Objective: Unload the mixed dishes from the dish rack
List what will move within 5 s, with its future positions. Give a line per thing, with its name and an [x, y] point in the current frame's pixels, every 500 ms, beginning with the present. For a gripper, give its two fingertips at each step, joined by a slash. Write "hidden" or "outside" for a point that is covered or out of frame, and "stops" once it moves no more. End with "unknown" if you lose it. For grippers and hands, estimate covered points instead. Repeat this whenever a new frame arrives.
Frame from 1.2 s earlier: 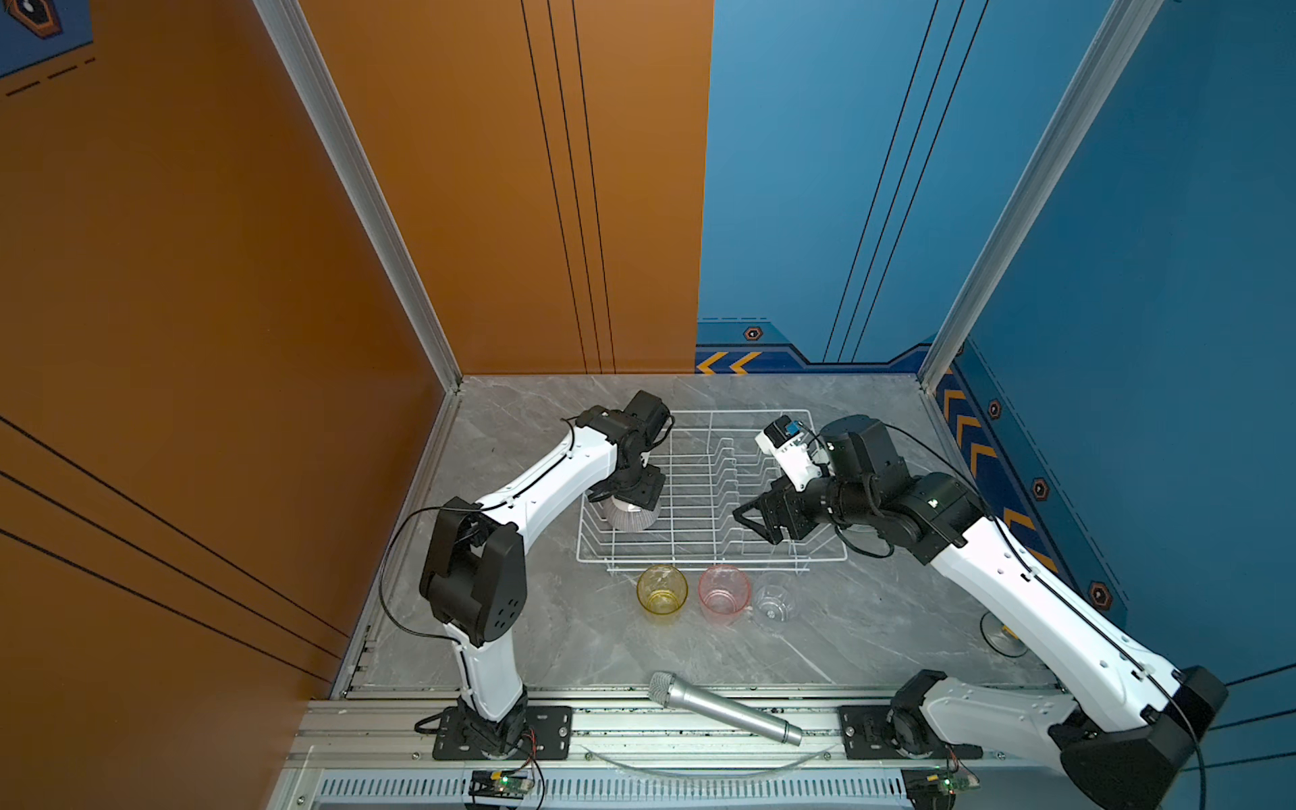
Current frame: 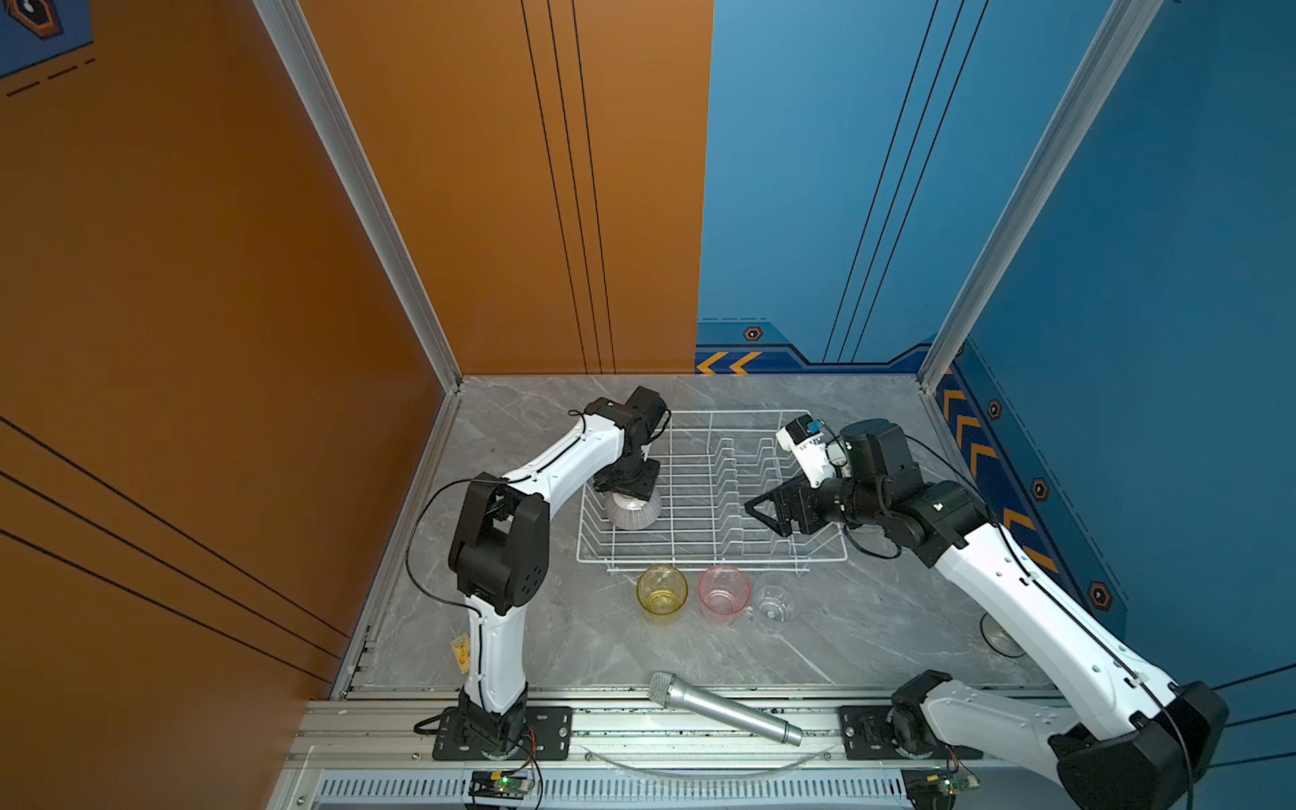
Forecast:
pale pink striped bowl: [632, 506] [635, 503] [644, 495] [663, 483] [684, 472] [701, 465] [708, 461] [672, 472] hidden [593, 607] [593, 607]
robot's left gripper: [618, 490]/[644, 497] [620, 488]/[643, 494] [627, 483]/[650, 486] [639, 472]/[662, 473] [656, 463]/[677, 463] [676, 453]/[695, 452] [689, 451]/[703, 450] [615, 423]/[656, 422] [528, 446]/[577, 437] stops
robot's right gripper: [749, 506]/[783, 489] [744, 506]/[776, 492] [720, 504]/[744, 498] [711, 506]/[727, 507] [704, 490]/[715, 493] [702, 465]/[706, 468] [704, 453]/[704, 453] [672, 479]/[673, 479] [606, 619]/[607, 616] [599, 665]/[599, 661] [598, 645]/[598, 642]

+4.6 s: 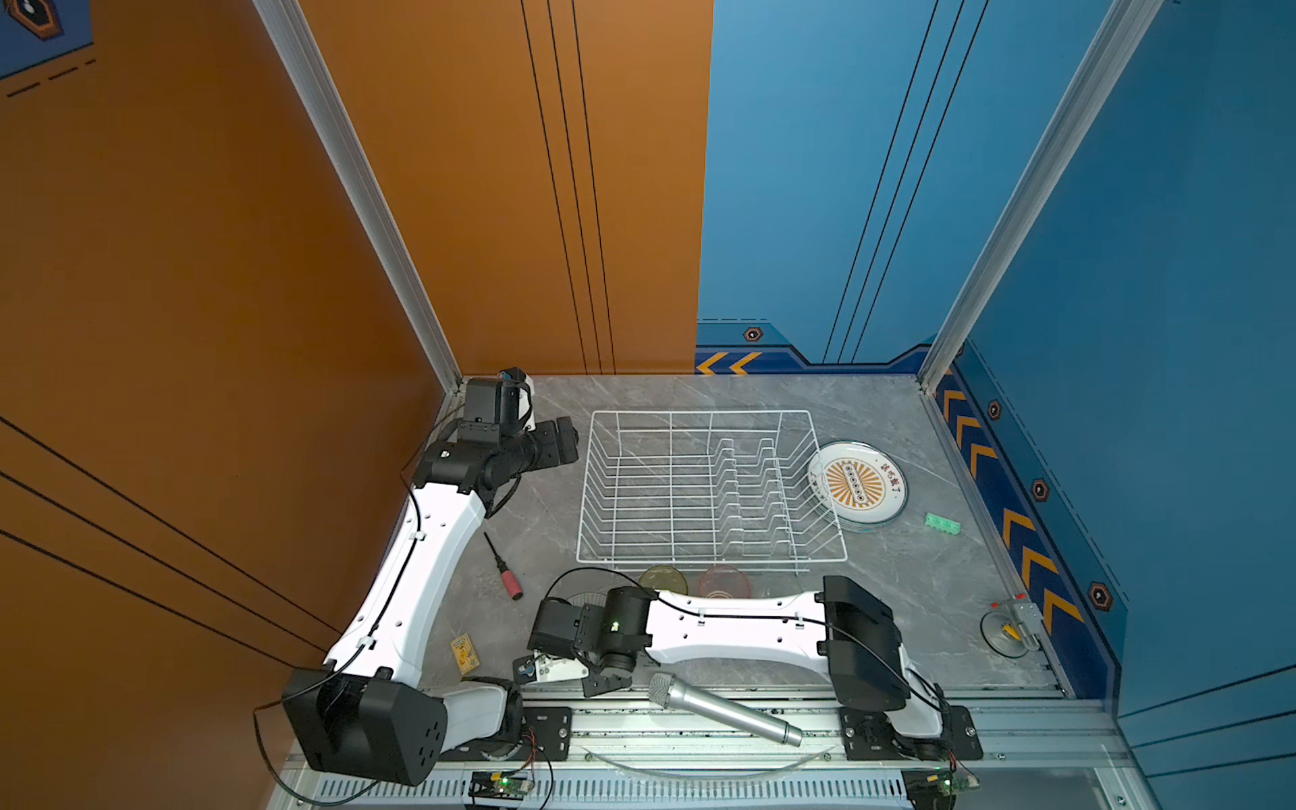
robot's left gripper: [527, 445]/[575, 436] [529, 450]/[577, 441] [530, 452]/[579, 443] [531, 452]/[580, 443] [535, 453]/[584, 445] [530, 460]/[579, 453] [523, 460]/[576, 456] [516, 503]/[567, 505] [515, 498]/[564, 499] [517, 493]/[567, 496] [526, 498]/[574, 503]
robot's right gripper: [593, 659]/[592, 656] [599, 639]/[599, 636] [600, 640]/[597, 625] [604, 653]/[598, 621] [598, 627]/[597, 588] [660, 552]/[676, 511] [732, 501]/[766, 469] [819, 478]/[866, 469] [843, 476]/[892, 481] [861, 485]/[912, 497] [856, 486]/[907, 497]

